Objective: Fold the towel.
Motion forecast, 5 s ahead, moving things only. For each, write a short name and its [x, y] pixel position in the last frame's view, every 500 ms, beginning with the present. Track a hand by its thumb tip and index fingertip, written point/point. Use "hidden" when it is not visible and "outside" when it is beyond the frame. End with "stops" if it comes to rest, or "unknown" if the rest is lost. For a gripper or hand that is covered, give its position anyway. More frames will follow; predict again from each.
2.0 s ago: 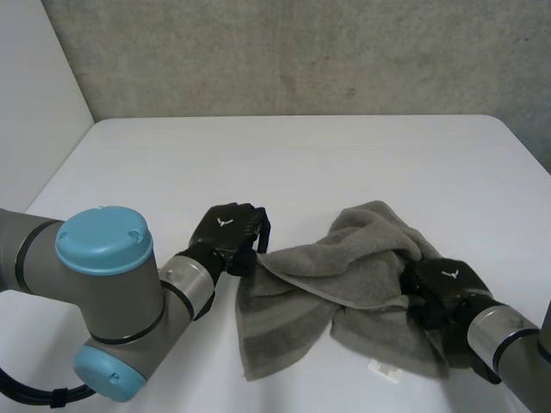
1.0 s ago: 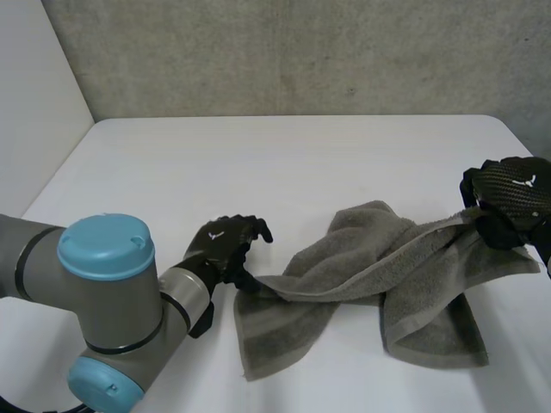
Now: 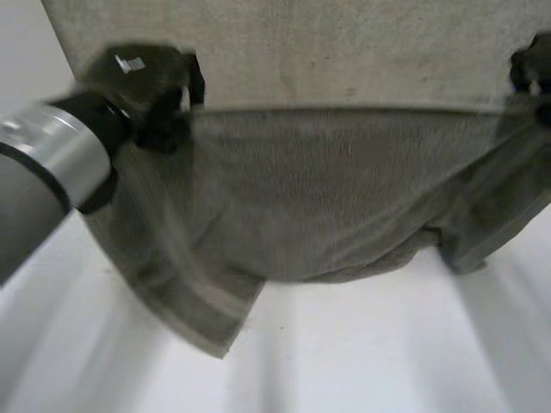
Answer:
grey towel: [310, 198] [307, 90] [278, 177] [273, 221] [274, 221] [276, 221] [279, 220] stops
left hand: [183, 123]/[197, 106] outside [185, 253]/[200, 229] [177, 259]/[189, 237] [173, 259]/[183, 239] [168, 273]/[179, 252] [163, 289]/[174, 268] [158, 306]/[170, 285] [157, 304]/[169, 284] [158, 298]/[169, 278] [159, 291]/[170, 272]
right hand: [538, 113]/[521, 93] outside [400, 266]/[382, 244] [420, 292]/[404, 252] [433, 297]/[423, 250] [448, 281]/[439, 243] [464, 260]/[456, 234] [479, 240]/[473, 225] [481, 238]/[475, 226] [479, 241]/[473, 228] [478, 244]/[472, 231]

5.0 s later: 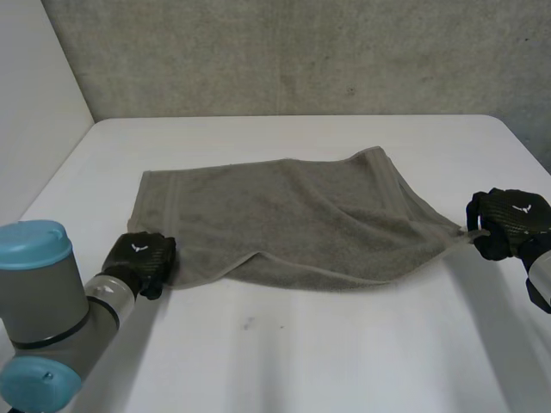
grey towel: [283, 221] [283, 221] [283, 221] [286, 220] [301, 227] [296, 243] [294, 247] [298, 246] [302, 240] [304, 230] [306, 221]
left hand: [159, 291]/[170, 272] [159, 298]/[172, 274] [161, 289]/[173, 269] [143, 259]/[153, 243] [93, 236]/[103, 228] [128, 201]/[136, 192] [142, 278]/[163, 236] [151, 320]/[167, 291] [155, 303]/[168, 274] [154, 258]/[169, 211] [152, 213]/[171, 148]
right hand: [478, 244]/[472, 231] [476, 245]/[470, 233] [472, 246]/[466, 234] [479, 241]/[472, 228] [523, 220]/[511, 208] [476, 209]/[461, 192] [457, 224]/[440, 203] [454, 237]/[437, 216] [455, 235]/[438, 204] [458, 223]/[442, 178] [461, 212]/[445, 151]

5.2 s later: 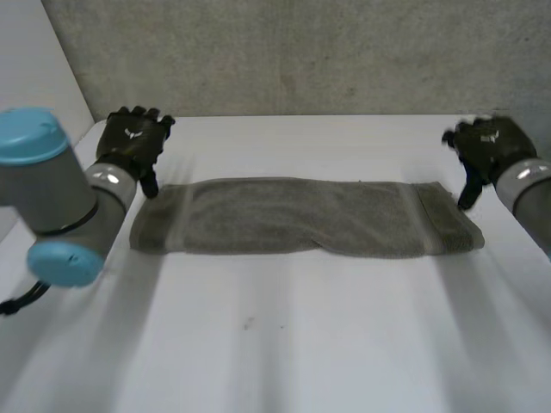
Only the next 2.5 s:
grey towel: [307, 217] [309, 217] [310, 218] [304, 222] [297, 226] [293, 228]
left hand: [152, 195]/[171, 123] [151, 230]/[168, 155] [149, 258]/[165, 180] [146, 257]/[162, 178] [144, 256]/[160, 177] [142, 256]/[158, 176]
right hand: [462, 207]/[446, 140] [477, 224]/[465, 186] [468, 239]/[458, 223] [369, 252]/[351, 230] [270, 264]/[243, 238] [211, 272]/[179, 242]

